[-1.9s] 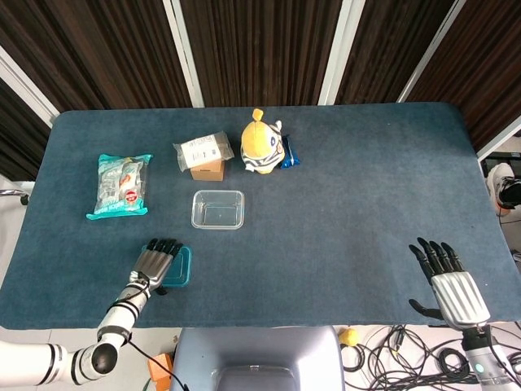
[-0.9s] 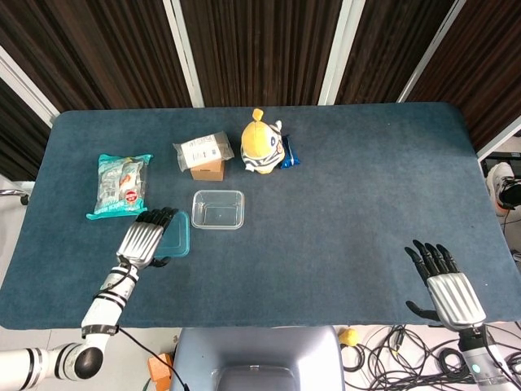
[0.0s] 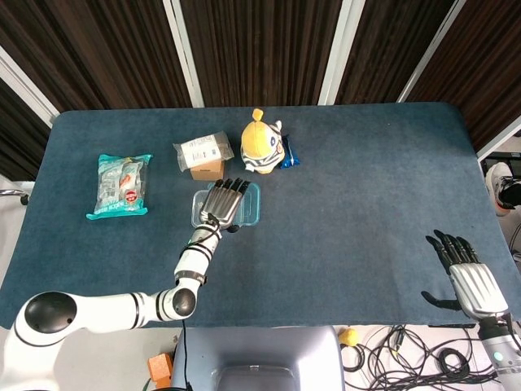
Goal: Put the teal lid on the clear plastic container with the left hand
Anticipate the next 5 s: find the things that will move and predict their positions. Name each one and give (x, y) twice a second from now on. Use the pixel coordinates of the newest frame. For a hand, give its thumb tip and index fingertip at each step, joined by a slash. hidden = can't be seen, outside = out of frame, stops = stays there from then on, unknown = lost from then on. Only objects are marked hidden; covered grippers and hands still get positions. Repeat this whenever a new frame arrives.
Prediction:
teal lid: (234, 204) (228, 207) (218, 207) (217, 210) (218, 209) (219, 208) stops
left robot hand: (239, 227)/(249, 182) (233, 229)/(244, 185) (224, 227)/(232, 183) (222, 229)/(230, 185) (224, 229)/(232, 185) (225, 229)/(234, 185) (224, 228)/(234, 184) (225, 227)/(235, 182) (223, 227)/(235, 184) (220, 229)/(234, 188) (216, 235)/(231, 195)

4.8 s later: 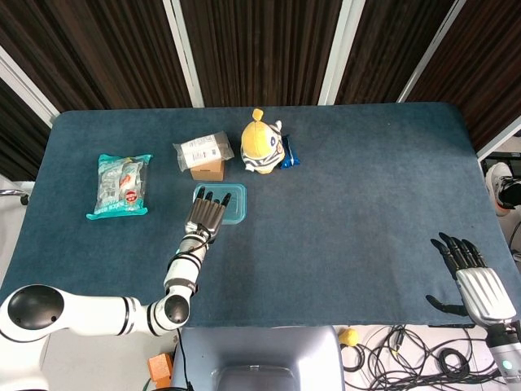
left robot hand: (215, 234)/(230, 193) (218, 238)/(233, 198) (224, 236)/(240, 196) (222, 238)/(238, 199) (221, 239)/(237, 201) (226, 236)/(243, 198) (225, 219)/(239, 184) (230, 219)/(244, 186) (230, 220)/(245, 188) (228, 221)/(242, 188) (217, 217)/(231, 182)

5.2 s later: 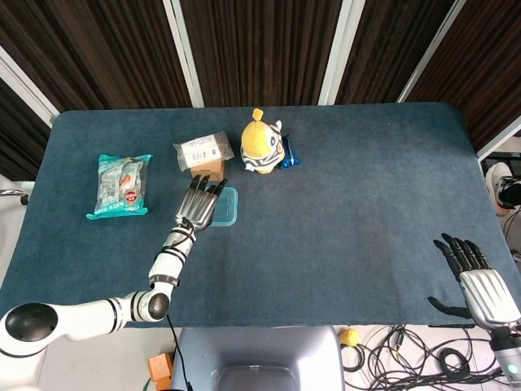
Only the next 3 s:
left robot hand: (212, 214)/(226, 179) (203, 215)/(216, 181) (200, 217)/(213, 183) (201, 218)/(214, 184) (205, 216)/(219, 183) (183, 240)/(196, 204) (139, 282)/(151, 240)

